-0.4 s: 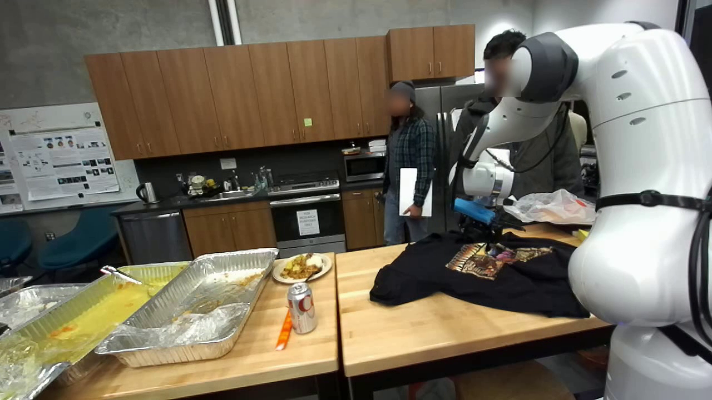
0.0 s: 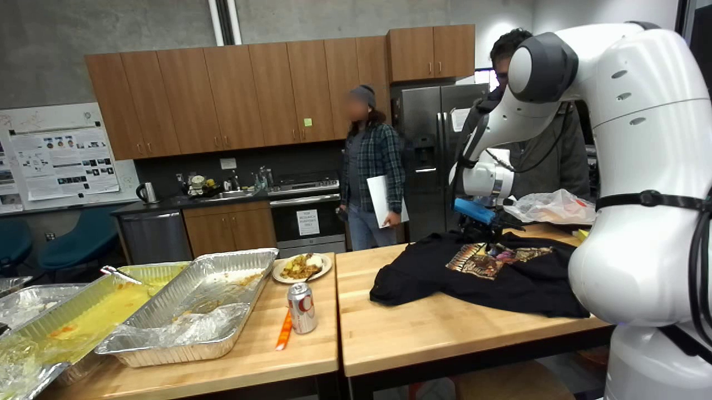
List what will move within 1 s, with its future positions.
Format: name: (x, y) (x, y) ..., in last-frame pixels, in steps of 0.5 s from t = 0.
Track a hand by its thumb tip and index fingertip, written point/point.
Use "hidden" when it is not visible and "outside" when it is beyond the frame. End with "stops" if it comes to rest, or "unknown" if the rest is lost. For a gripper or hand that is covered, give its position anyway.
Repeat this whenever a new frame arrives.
white flat board: (386, 201) (334, 215) (274, 226)
hand on the right: (384, 223)/(388, 227) (326, 240)/(332, 244) (260, 248)/(265, 252)
hand on the left: (342, 212)/(340, 217) (298, 222)/(298, 227) outside

